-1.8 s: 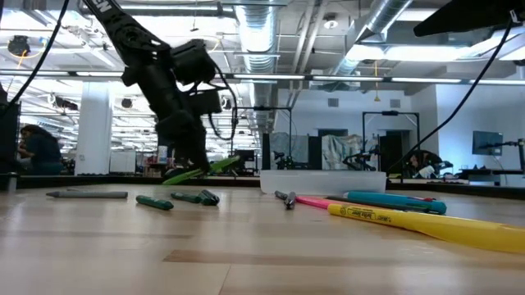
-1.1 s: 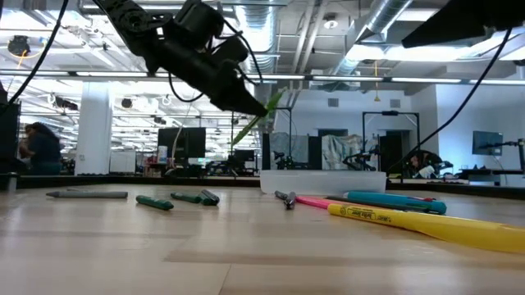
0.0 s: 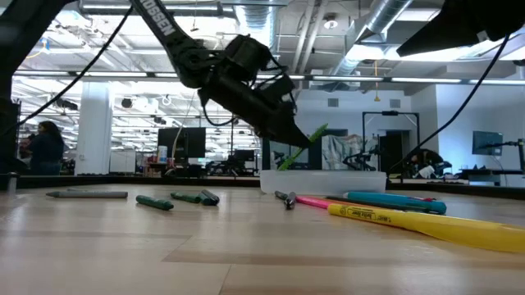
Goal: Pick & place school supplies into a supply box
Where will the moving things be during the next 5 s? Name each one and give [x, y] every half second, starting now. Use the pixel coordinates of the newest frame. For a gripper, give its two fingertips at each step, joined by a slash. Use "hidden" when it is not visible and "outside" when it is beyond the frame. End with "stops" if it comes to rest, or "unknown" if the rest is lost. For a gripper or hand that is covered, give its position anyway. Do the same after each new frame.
robot's left gripper: [308, 145]/[310, 145] [307, 145]/[310, 146] [303, 146]/[303, 145] [231, 119]/[226, 118] [196, 98]/[192, 96] stops
robot's right gripper: [399, 55]/[402, 54] [399, 59]/[403, 58] [400, 109]/[404, 105] [381, 143]/[389, 141] [361, 148]/[365, 147] [373, 163]/[373, 162] [363, 167]/[363, 167] [358, 197]/[358, 197] [397, 176]/[396, 176] [453, 178]/[450, 172] [473, 206]/[469, 197]

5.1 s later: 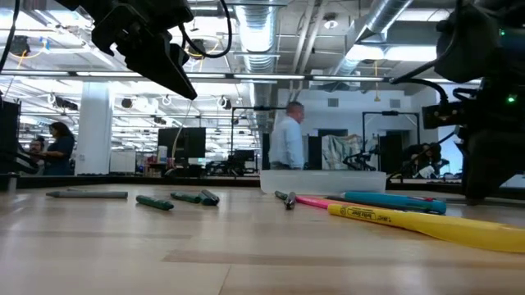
slim gray pen: [480, 202] [480, 202] [480, 202] [480, 202] [480, 202] [483, 202] [493, 201] [471, 189] [420, 179] [369, 169] [328, 161]
robot's right gripper: [474, 205]/[470, 197] [465, 187]/[462, 182] [481, 210]/[476, 205] [485, 213]/[482, 210] [491, 215]/[490, 214] [497, 215]/[496, 215] [513, 214]/[513, 214] [473, 186]/[473, 186] [373, 130]/[373, 130] [323, 152]/[323, 152] [316, 155]/[317, 153]

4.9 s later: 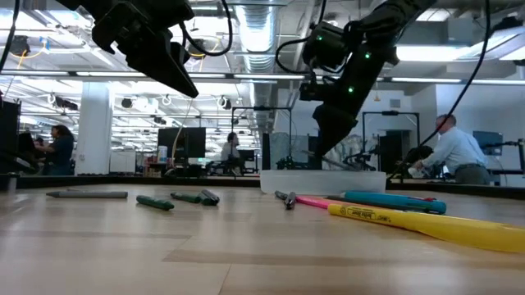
robot's left gripper: [196, 95]/[192, 93] [191, 99]/[187, 98] [188, 112]/[182, 111] [189, 158]/[180, 161] [119, 173]/[112, 174] [108, 182]/[100, 184] [95, 199]/[86, 202] [88, 200]/[81, 203] [96, 200]/[89, 203] [97, 201]/[93, 202] [104, 201]/[101, 202]
robot's right gripper: [317, 157]/[318, 156] [321, 149]/[322, 147] [339, 108]/[336, 108] [376, 74]/[366, 76] [386, 57]/[374, 60] stops

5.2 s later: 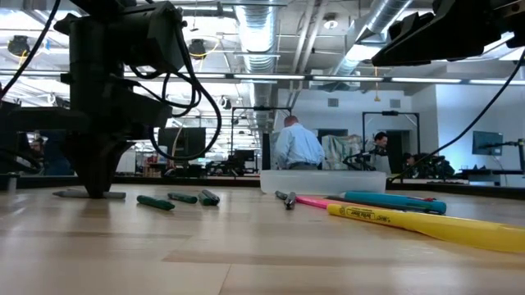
light gray crayon: [89, 194] [91, 194] [137, 175] [195, 151] [241, 131] hidden hidden hidden hidden hidden hidden
dark gray crayon: [89, 192] [89, 192] [85, 192] [81, 192] stops
robot's left gripper: [105, 201]/[103, 202] [107, 201]/[105, 201] [115, 197]/[113, 198] [169, 169]/[168, 169] [269, 117]/[268, 118] [301, 146]/[301, 147] [303, 156]/[305, 158] [281, 148]/[282, 152] [218, 129]/[214, 129] [174, 93]/[169, 92] [169, 87]/[164, 86]
robot's right gripper: [386, 57]/[374, 61] [386, 57]/[374, 61] [385, 58]/[374, 61] [385, 57]/[374, 61] [385, 57]/[374, 61] [387, 61]/[375, 64] [389, 67]/[377, 69] [389, 67]/[378, 72] [385, 81]/[378, 88] [354, 136]/[355, 141] [359, 171]/[364, 172]

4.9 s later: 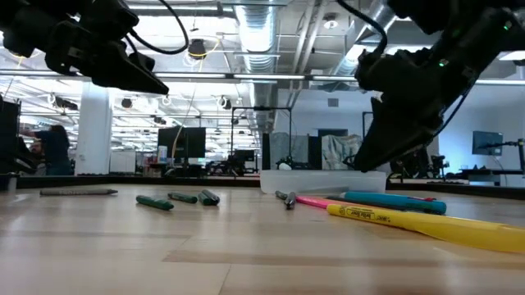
teal multicolor pen: [394, 202] [394, 202] [403, 201] [410, 201] [412, 201] [411, 201] [405, 193] [374, 152] [346, 130] [335, 142] [325, 146]
robot's right gripper: [356, 166]/[360, 169] [366, 177]/[372, 176] [386, 204]/[393, 202] [412, 210]/[414, 209] [416, 211]/[415, 210] [417, 213]/[416, 210] [417, 211]/[416, 209] [402, 157]/[401, 156] [338, 133]/[338, 131] [331, 145]/[332, 143] [326, 148]/[326, 147]

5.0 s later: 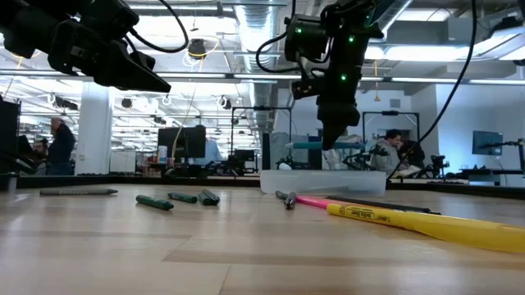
robot's left gripper: [169, 87]/[165, 86] [169, 87]/[165, 86] [169, 87]/[165, 86] [169, 87]/[164, 86] [163, 97]/[159, 96] [149, 128]/[147, 127] [120, 150]/[118, 148] [91, 184]/[90, 184] [89, 193]/[87, 194] [86, 197]/[81, 200] [88, 197]/[84, 198]
robot's right gripper: [326, 148]/[326, 147] [326, 155]/[327, 154] [327, 173]/[327, 171] [327, 173]/[328, 170] [330, 153]/[330, 148] [335, 82]/[334, 81] [377, 73]/[378, 68] [405, 16]/[405, 13] [404, 18]/[404, 14] [401, 24]/[402, 21] [393, 38]/[393, 34]

